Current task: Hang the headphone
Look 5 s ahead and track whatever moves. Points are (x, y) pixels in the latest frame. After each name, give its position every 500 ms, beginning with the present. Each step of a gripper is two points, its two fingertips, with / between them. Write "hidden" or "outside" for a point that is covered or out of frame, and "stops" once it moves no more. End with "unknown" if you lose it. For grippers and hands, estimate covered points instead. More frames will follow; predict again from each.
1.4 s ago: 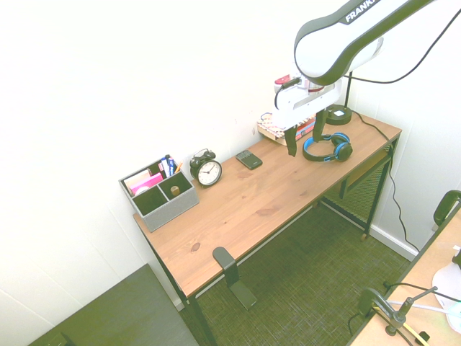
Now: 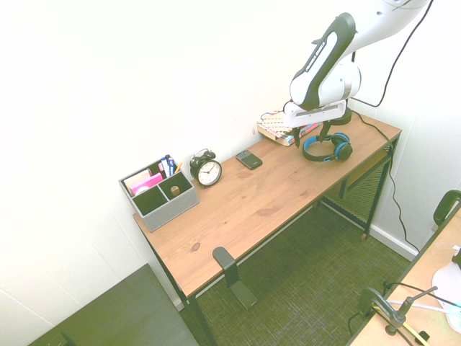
black and blue headphones: (328, 147) (328, 147) (328, 147) (328, 147) (336, 141) (328, 158) (310, 204) (288, 257) (268, 292) (260, 301) (255, 308)
robot gripper: (297, 147)/(321, 142) (294, 151)/(314, 146) (296, 153)/(309, 150) (301, 155)/(306, 153) (311, 149)/(314, 148) (300, 171)/(304, 169) (281, 219)/(286, 217) (259, 273)/(263, 270) (240, 306)/(244, 303) (233, 313)/(237, 310) (233, 314)/(238, 311)

